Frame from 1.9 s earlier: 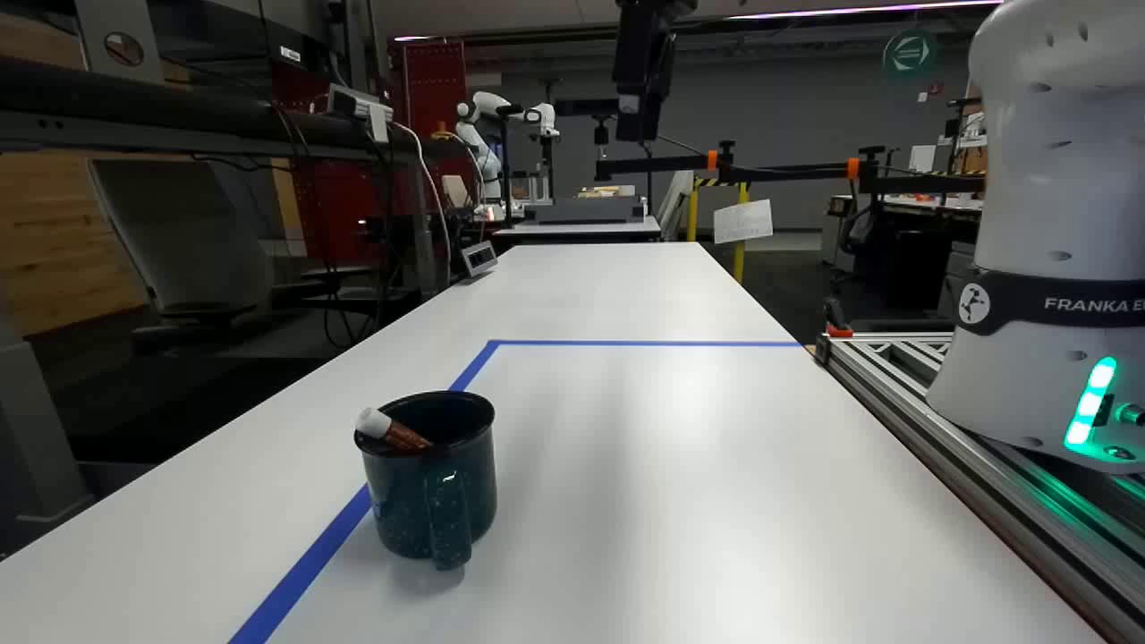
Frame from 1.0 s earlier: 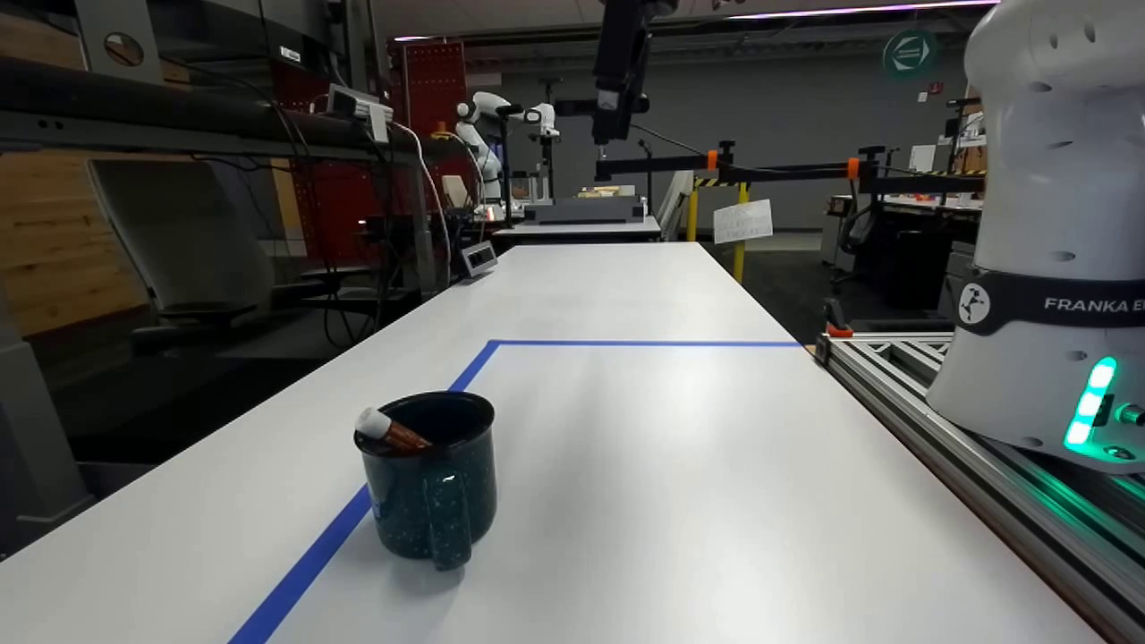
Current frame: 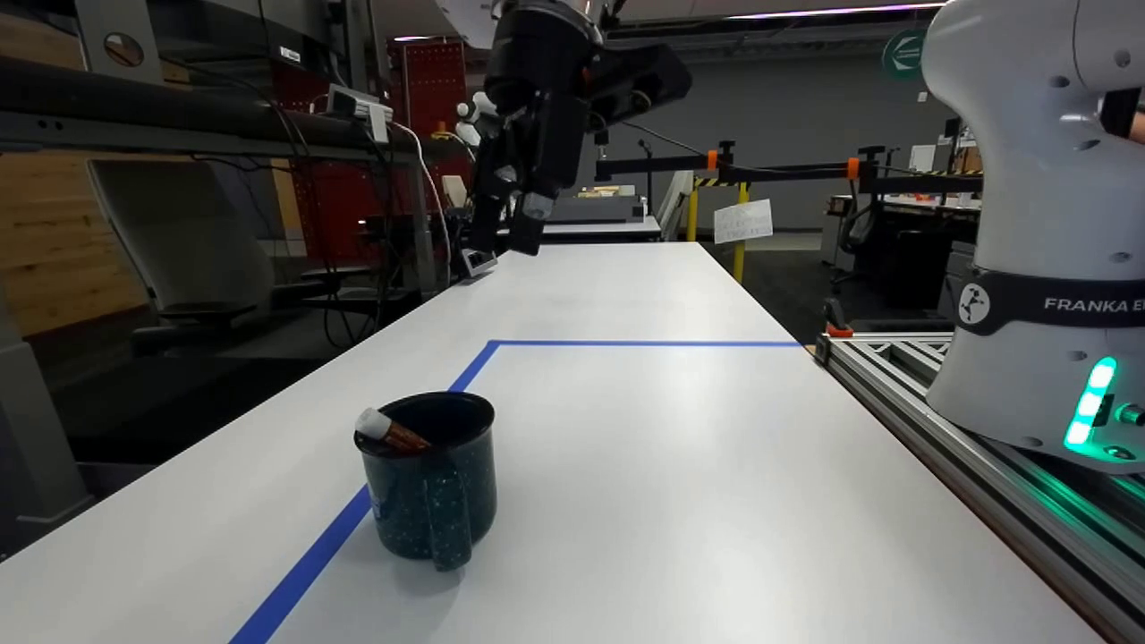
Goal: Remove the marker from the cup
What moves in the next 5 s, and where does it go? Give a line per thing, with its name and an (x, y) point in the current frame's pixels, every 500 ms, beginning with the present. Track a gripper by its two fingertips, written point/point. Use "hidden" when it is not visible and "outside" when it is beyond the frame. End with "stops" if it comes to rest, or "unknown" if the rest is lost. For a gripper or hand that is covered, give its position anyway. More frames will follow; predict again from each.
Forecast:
gripper: (481, 252)/(523, 254) (442, 314)/(476, 329) (418, 363)/(436, 387) (404, 380)/(418, 411) (396, 390)/(402, 408) (387, 403)/(392, 415) (385, 401)/(393, 418) (392, 412)/(398, 423) (410, 412)/(415, 422) (410, 424)/(420, 439) (415, 425)/(428, 442)

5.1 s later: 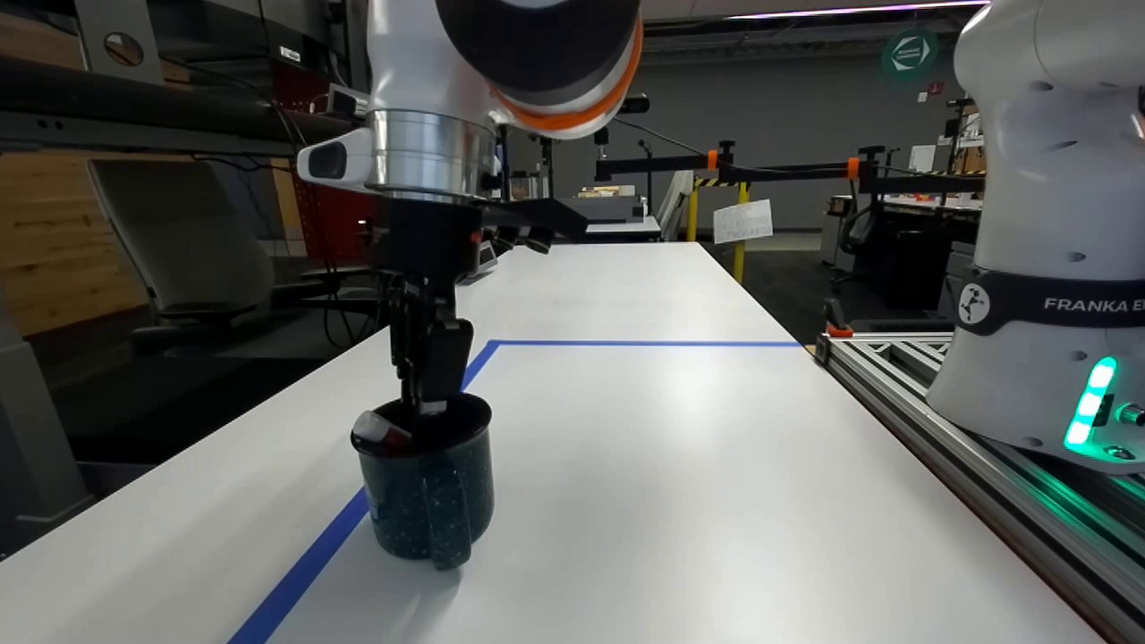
red and white marker: (415, 456) (405, 458) (399, 458) (399, 460) (399, 460) (399, 460) (399, 460) (402, 447) (417, 383) (431, 320) (462, 310)
gripper: (416, 424)/(429, 442) (424, 441)/(429, 447) (383, 396)/(383, 397) (380, 360)/(392, 374) (380, 359)/(407, 384) (403, 403)/(422, 422) (402, 417)/(419, 436) (386, 435)/(401, 455) (370, 441)/(376, 451) (371, 342)/(375, 348) (483, 267)/(484, 269)

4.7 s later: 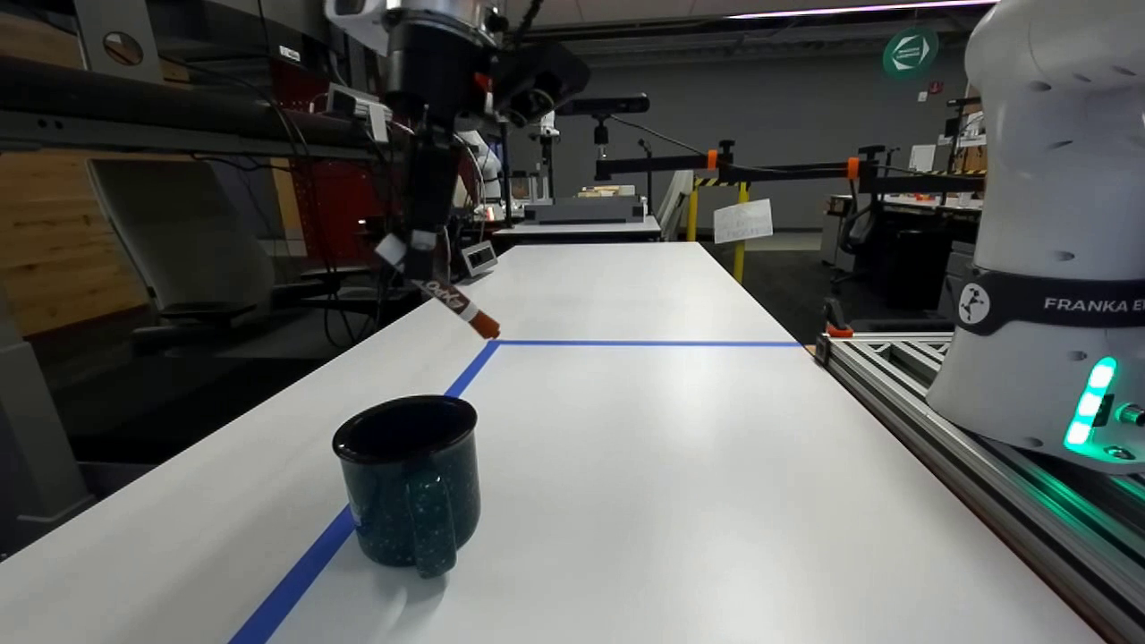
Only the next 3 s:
red and white marker: (438, 290) (483, 328) (527, 365) (569, 402) (567, 417) stops
gripper: (414, 282)/(418, 284) (531, 299)/(532, 301) (566, 376)/(567, 381) (545, 399)/(545, 405) (541, 409)/(544, 423) (523, 348)/(521, 372) (546, 254)/(532, 264)

